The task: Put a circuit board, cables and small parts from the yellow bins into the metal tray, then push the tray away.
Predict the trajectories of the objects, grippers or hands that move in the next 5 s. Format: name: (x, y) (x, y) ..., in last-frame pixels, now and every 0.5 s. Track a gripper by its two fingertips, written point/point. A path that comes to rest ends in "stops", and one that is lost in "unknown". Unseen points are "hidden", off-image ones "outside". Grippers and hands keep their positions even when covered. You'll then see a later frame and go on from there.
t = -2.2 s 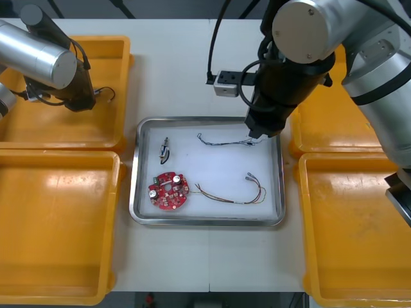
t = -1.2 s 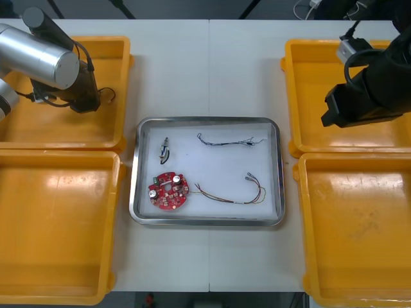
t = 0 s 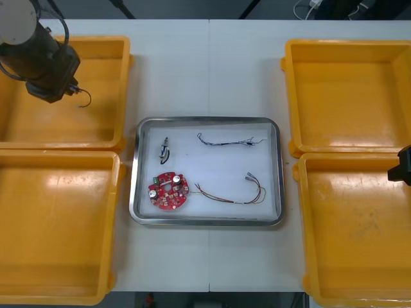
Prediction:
small metal motor with black wire: (77, 92) (57, 85) (105, 96) (148, 119) (160, 135) (167, 143) (175, 151) (179, 153) stops
robot's left gripper: (76, 88)/(73, 94) (61, 79)/(53, 83) (108, 89)/(100, 92) (160, 109)/(152, 112) (166, 130)/(159, 133) (180, 140)/(173, 142) (182, 148)/(175, 150) (185, 152)/(178, 154) (186, 151)/(177, 154) (190, 146)/(173, 150) (177, 127)/(153, 133)

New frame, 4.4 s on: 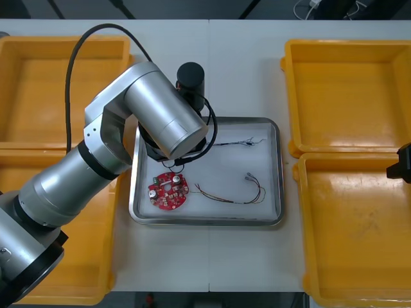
small metal motor with black wire: (179, 153) (179, 153) (179, 153) (179, 153) (179, 153) (179, 153) (179, 153) (179, 153) (179, 151) (182, 145) (181, 134)
small metal motor with black wire: (168, 152) (168, 152) (168, 152) (168, 152) (168, 152) (168, 152) (168, 152) (168, 152) (168, 150) (171, 144) (170, 134)
metal tray: (207, 171) (207, 171) (207, 171) (207, 171) (207, 171) (207, 171) (207, 171) (207, 171) (208, 169) (209, 163) (207, 152)
round red circuit board: (169, 191) (169, 191) (169, 191) (169, 191) (169, 191) (169, 191) (169, 191) (169, 191) (169, 188) (170, 182) (169, 170)
thin dark twisted cable: (230, 142) (230, 142) (230, 142) (230, 142) (230, 142) hidden hidden (230, 142) (231, 140) (232, 136) (231, 126)
red, black and yellow cable: (234, 193) (234, 193) (234, 193) (234, 193) (234, 193) (234, 193) hidden (234, 193) (234, 191) (234, 187) (233, 174)
robot's left gripper: (188, 148)/(173, 152) (186, 132)/(162, 138) (127, 110)/(102, 115) (43, 131)/(17, 133) (9, 163)/outside outside outside (0, 173)/outside stops
robot's right gripper: (387, 174)/outside (387, 174)/outside (376, 182)/(400, 185) (329, 178)/(351, 171) (277, 189)/(291, 172) (226, 199)/(232, 177) (211, 221)/(214, 198) (208, 226)/(210, 204) (210, 234)/(211, 212) (209, 223)/(210, 216) (208, 203)/(209, 197)

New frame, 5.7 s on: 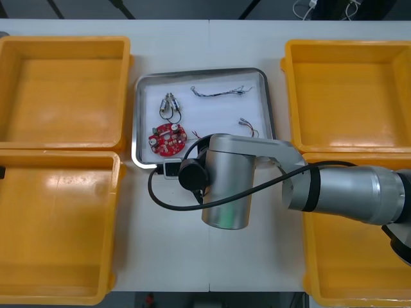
small metal motor with black wire: (175, 106) (182, 82) (188, 57) (191, 47) stops
small metal motor with black wire: (165, 106) (172, 81) (179, 57) (182, 46) stops
metal tray: (204, 116) (208, 92) (213, 69) (215, 58) stops
round red circuit board: (168, 139) (174, 113) (180, 86) (182, 74) stops
thin dark twisted cable: (222, 92) (227, 70) (232, 49) (236, 39) (235, 40) hidden hidden (234, 40) stops
red, black and yellow cable: (229, 137) (232, 112) (235, 87) (236, 77) (235, 78) hidden hidden (234, 79) stops
robot's right gripper: (209, 164)/(208, 158) (210, 129)/(210, 124) (216, 105)/(216, 101) (217, 97)/(217, 92) (211, 102)/(212, 92) (204, 111)/(205, 91) (225, 108)/(230, 85) (301, 119)/(316, 101) (386, 133)/(410, 130) (403, 159)/outside (400, 169)/outside

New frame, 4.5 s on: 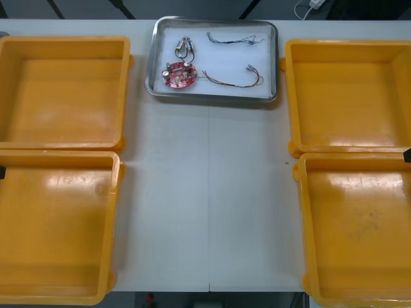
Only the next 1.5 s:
robot's right gripper: (403, 159)/outside (400, 169)/outside stops

